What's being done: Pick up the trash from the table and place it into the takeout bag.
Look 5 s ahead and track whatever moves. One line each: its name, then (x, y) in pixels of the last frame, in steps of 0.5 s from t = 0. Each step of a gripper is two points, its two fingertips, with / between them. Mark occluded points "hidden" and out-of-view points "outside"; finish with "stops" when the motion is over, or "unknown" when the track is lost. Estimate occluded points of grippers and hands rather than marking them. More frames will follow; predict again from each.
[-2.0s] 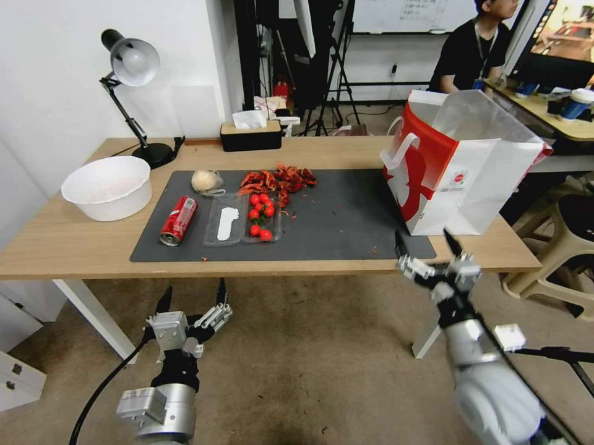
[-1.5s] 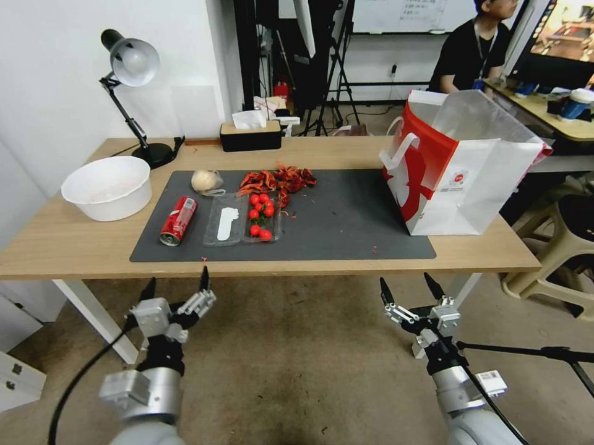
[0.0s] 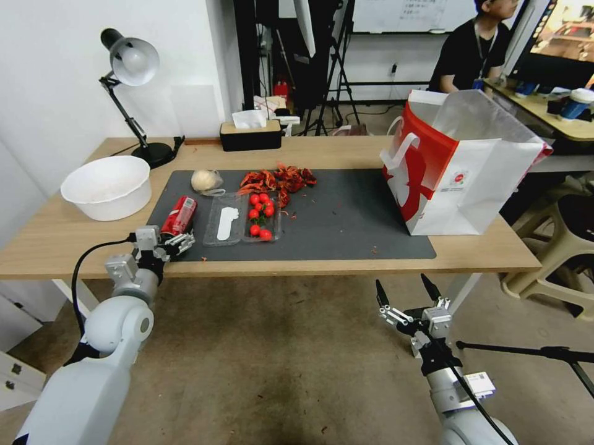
red soda can: (178, 221) (176, 219) (175, 217) (199, 160) (272, 119) (374, 65) (462, 66) (462, 83) (458, 95) hidden hidden
robot's left gripper: (154, 227)/(192, 223) (162, 232)/(195, 227) (165, 229)/(184, 225) (188, 175)/(207, 176) (263, 133)/(279, 139) (352, 74)/(370, 81) (448, 77)/(466, 88) (437, 90)/(452, 104) (431, 94)/(451, 115) (430, 84)/(460, 112) (368, 78)/(406, 92)
robot's right gripper: (421, 276)/(378, 282) (422, 276)/(379, 282) (421, 278)/(377, 284) (420, 281)/(376, 287) (424, 288)/(379, 292) (432, 291)/(386, 294) (439, 297)/(393, 299) (442, 299)/(396, 302) stops

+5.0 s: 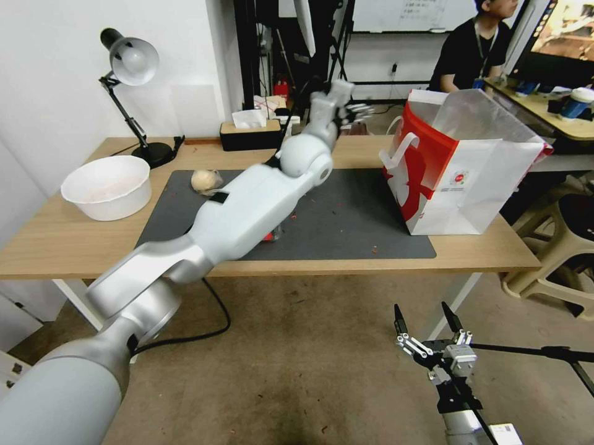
robot's left gripper: (368, 78)/(406, 92) (259, 120)/(298, 123) (195, 176)/(235, 177) (164, 228)/(208, 224) (150, 247)/(195, 240) (155, 231)/(198, 230) (172, 167)/(208, 174) (188, 162)/(219, 172) (191, 162)/(221, 170) (192, 175)/(222, 180) (200, 178)/(220, 180)
robot's right gripper: (442, 303)/(396, 306) (435, 305)/(390, 309) (427, 304)/(383, 309) (429, 300)/(384, 305) (424, 300)/(380, 306) (422, 295)/(377, 301) (424, 291)/(379, 297) (426, 294)/(382, 299) (426, 297)/(382, 302) stops

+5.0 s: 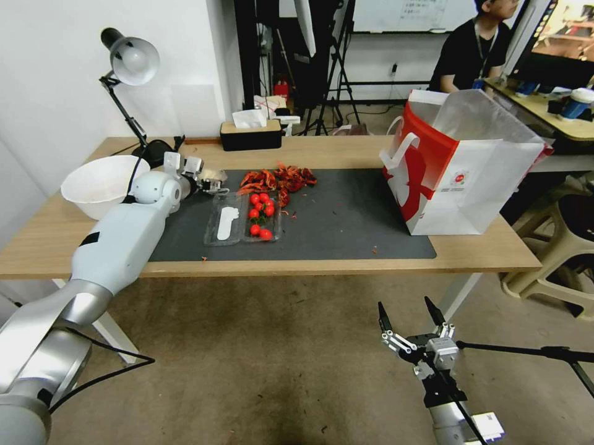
balled-up beige glove: (212, 181) (218, 149) (303, 77) (391, 57) (459, 71) (445, 79) (443, 92) (448, 95) hidden hidden hidden
robot's left gripper: (200, 178)/(220, 180) (220, 143)/(224, 143) (308, 73)/(310, 74) (383, 56)/(386, 57) (420, 69)/(422, 71) (453, 74)/(455, 75) (443, 96)/(445, 98) (442, 90)/(459, 104) (432, 81)/(464, 106) (432, 80)/(464, 105) (428, 68)/(464, 91)
robot's right gripper: (425, 298)/(380, 304) (424, 298)/(379, 304) (422, 298)/(377, 304) (426, 299)/(381, 304) (427, 301)/(382, 306) (430, 306)/(385, 310) stops

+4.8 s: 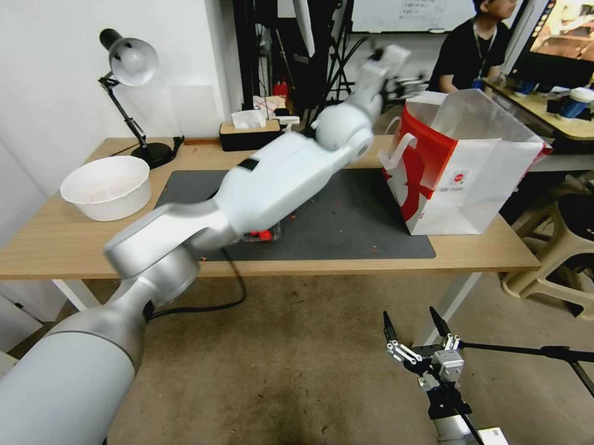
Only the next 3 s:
robot's left gripper: (430, 75)/(463, 99) (360, 59)/(403, 73) (234, 136)/(273, 142) (164, 192)/(208, 190) (149, 232)/(194, 227) (147, 271)/(194, 264) (155, 288)/(201, 280)
robot's right gripper: (430, 309)/(386, 313) (430, 308)/(385, 313) (435, 299)/(389, 304) (431, 294)/(385, 300) (430, 292)/(385, 298) (432, 290)/(387, 295) (429, 287)/(386, 291)

